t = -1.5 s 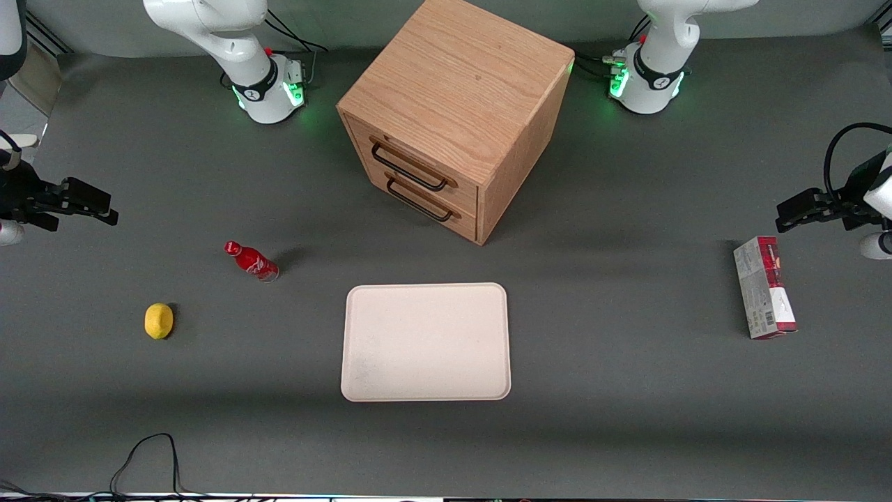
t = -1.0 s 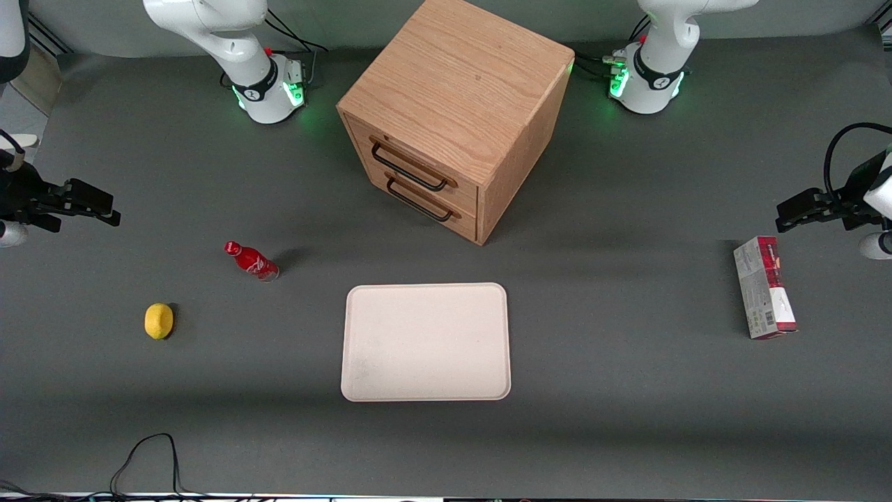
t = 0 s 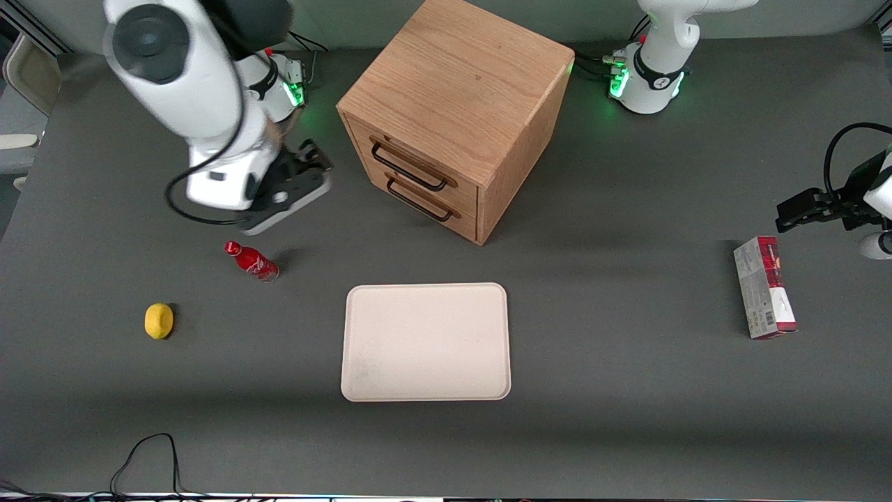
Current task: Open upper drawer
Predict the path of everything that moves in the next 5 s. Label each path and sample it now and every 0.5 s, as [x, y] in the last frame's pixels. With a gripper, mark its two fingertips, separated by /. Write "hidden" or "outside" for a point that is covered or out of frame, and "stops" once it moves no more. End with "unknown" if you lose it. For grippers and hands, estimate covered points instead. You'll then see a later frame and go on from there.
wooden upper drawer with black handle: [445, 113] [445, 113] [445, 113] [445, 113] [445, 113] [445, 113] [445, 113] [445, 113] [443, 115] [439, 121] [434, 128]
gripper: [272, 215]/[319, 186] [348, 197]/[385, 162] [360, 198]/[389, 158] [372, 190]/[399, 149] [374, 201]/[399, 162] [379, 204]/[403, 167] [379, 206]/[402, 169] [381, 208]/[404, 172] [382, 212]/[405, 176] [378, 219]/[402, 184] [371, 228]/[396, 193]

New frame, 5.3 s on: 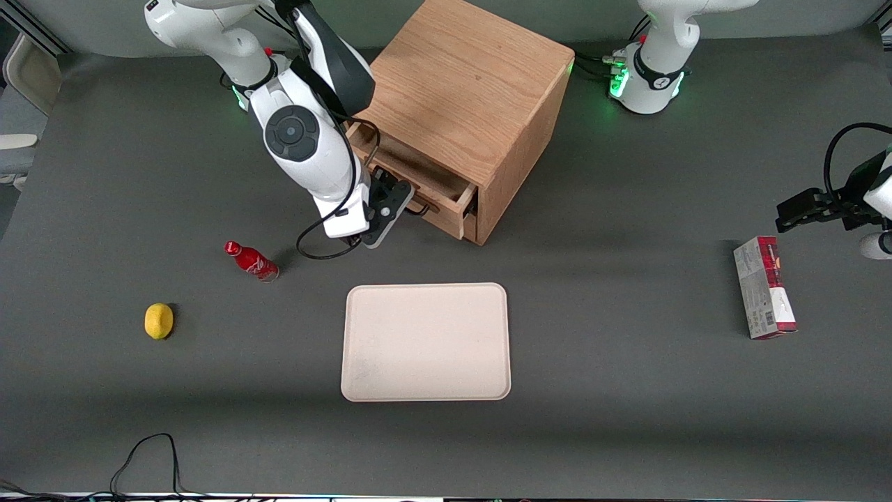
wooden upper drawer with black handle: [428, 137] [417, 153] [406, 168] [396, 183] [387, 196] [381, 205] stops
gripper: [365, 236]/[390, 201] [346, 260]/[371, 223] [336, 273]/[364, 237] [327, 287]/[355, 251] [313, 301]/[343, 266] [302, 312]/[333, 277] [296, 313]/[328, 277] [248, 306]/[287, 267] [139, 275]/[190, 244] [91, 249]/[148, 237] [37, 237]/[93, 233]

